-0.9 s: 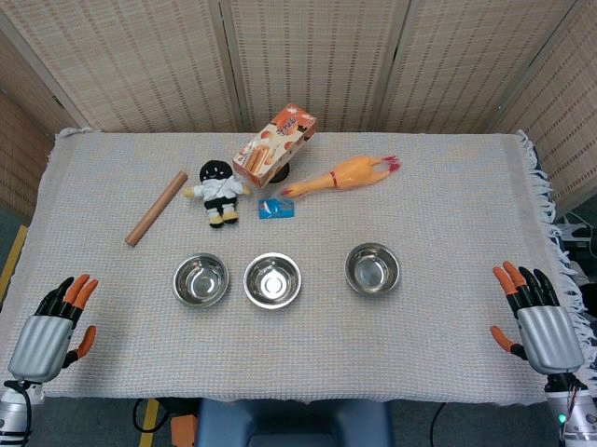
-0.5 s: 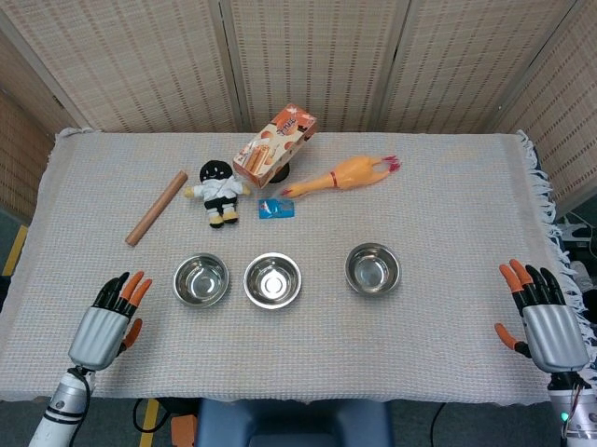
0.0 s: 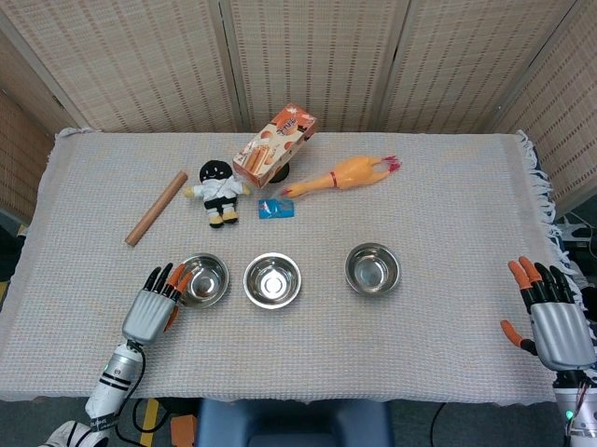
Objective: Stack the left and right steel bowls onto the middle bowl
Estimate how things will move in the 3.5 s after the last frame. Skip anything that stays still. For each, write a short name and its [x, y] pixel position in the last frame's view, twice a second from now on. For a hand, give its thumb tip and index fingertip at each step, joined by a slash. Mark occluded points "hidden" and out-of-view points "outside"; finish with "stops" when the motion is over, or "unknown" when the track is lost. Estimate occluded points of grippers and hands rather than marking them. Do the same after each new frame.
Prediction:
steel bowl: [201, 280] [208, 276] [248, 271] [269, 278] stops
steel bowl: [372, 269] [372, 269] [372, 269] [372, 269] [372, 269] [372, 269] [345, 267] [296, 276]
left robot hand: [176, 308]/[190, 274] [193, 298]/[199, 265] [233, 291]/[239, 258] [255, 298]/[271, 273] [178, 318]/[193, 283] [127, 323]/[135, 282] [114, 323]/[120, 281] [108, 320]/[113, 277]
right robot hand: [503, 322]/[510, 264] [504, 322]/[513, 263] [509, 322]/[519, 262] [508, 322]/[517, 262] [432, 316]/[425, 277] [377, 300]/[370, 275] [353, 294]/[348, 276] [309, 304]/[302, 286]

